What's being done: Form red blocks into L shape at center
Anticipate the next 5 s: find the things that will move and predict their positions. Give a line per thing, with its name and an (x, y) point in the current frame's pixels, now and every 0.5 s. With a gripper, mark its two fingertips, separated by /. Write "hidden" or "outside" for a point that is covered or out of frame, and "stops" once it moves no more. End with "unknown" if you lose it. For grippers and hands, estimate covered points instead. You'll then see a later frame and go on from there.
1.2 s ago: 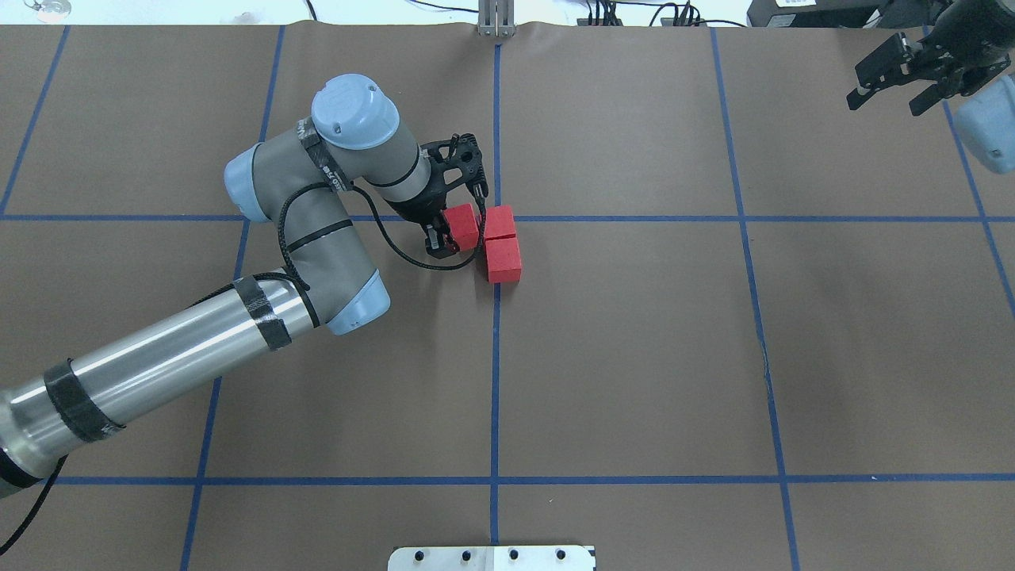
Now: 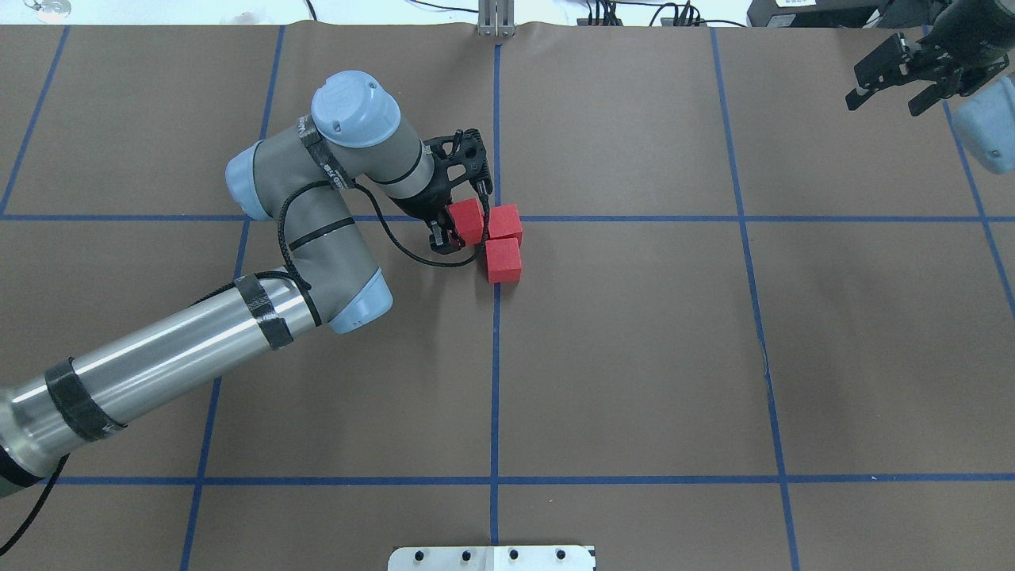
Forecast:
robot's left gripper: (454, 216)/(459, 245) (468, 211)/(473, 249) (469, 211)/(475, 250) (469, 180)/(476, 227) (399, 105)/(413, 163) (212, 50)/(246, 110) (87, 104)/(133, 142) outside/(1, 127) outside outside outside
robot's right gripper: (850, 106)/(908, 111) (850, 106)/(908, 111) (849, 106)/(907, 111) (847, 104)/(906, 109) (852, 99)/(911, 104) (864, 92)/(923, 98) (892, 85)/(952, 94) (963, 104)/outside outside outside outside

